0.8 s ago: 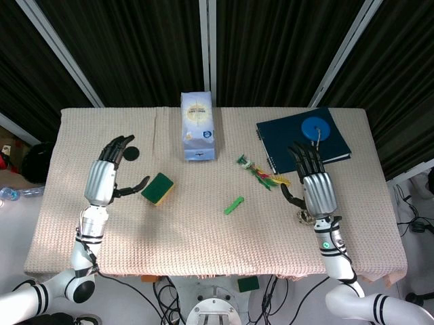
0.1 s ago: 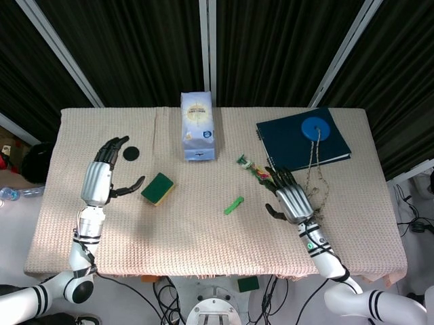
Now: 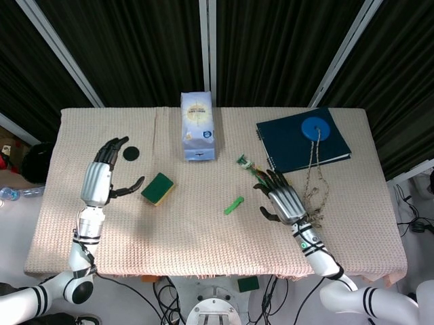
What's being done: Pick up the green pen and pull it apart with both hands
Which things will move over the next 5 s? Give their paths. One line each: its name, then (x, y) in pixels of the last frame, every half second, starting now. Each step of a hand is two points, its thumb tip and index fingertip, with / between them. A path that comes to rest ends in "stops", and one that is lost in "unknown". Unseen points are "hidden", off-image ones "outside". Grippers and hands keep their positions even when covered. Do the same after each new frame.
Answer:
green pen-like stick: (234, 205) (234, 205) (234, 205) (234, 205) (234, 205) (235, 206) (236, 201) (236, 183) (230, 167) (222, 170) (216, 173)
left robot hand: (144, 177)/(128, 137) (143, 179)/(127, 140) (142, 181)/(127, 142) (142, 181)/(126, 142) (141, 181)/(126, 142) (141, 182)/(126, 142) (141, 182)/(128, 145) (155, 186)/(149, 154) (188, 191)/(189, 166) (200, 191)/(205, 187) (205, 192)/(211, 195)
right robot hand: (261, 208)/(254, 187) (246, 208)/(239, 192) (241, 206)/(235, 194) (240, 204)/(236, 196) (240, 203)/(237, 197) (240, 204)/(239, 198) (241, 200)/(240, 194) (240, 182)/(239, 177) (234, 166)/(233, 160) (227, 169)/(225, 164) (220, 172)/(217, 166)

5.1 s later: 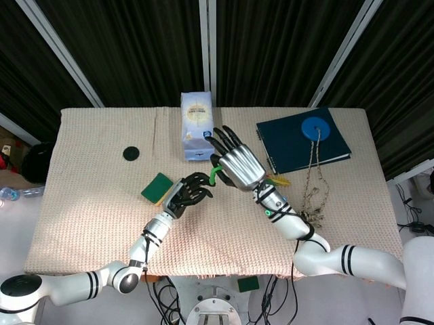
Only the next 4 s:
green pen-like stick: (214, 174) (210, 177) (209, 177) (209, 178) (210, 179) (209, 178) (208, 180) (203, 181) (173, 171)
left robot hand: (206, 192)/(212, 196) (207, 193)/(212, 198) (205, 190)/(205, 183) (205, 189)/(204, 183) (204, 189)/(203, 183) (200, 187)/(198, 182) (193, 186)/(191, 181) (190, 186)/(189, 181) (169, 179)/(166, 174)
right robot hand: (219, 172)/(216, 167) (214, 175)/(211, 169) (214, 176)/(211, 170) (215, 176)/(212, 170) (216, 177)/(213, 170) (218, 177)/(216, 171) (221, 182)/(219, 176) (224, 184)/(223, 179) (240, 179)/(239, 175)

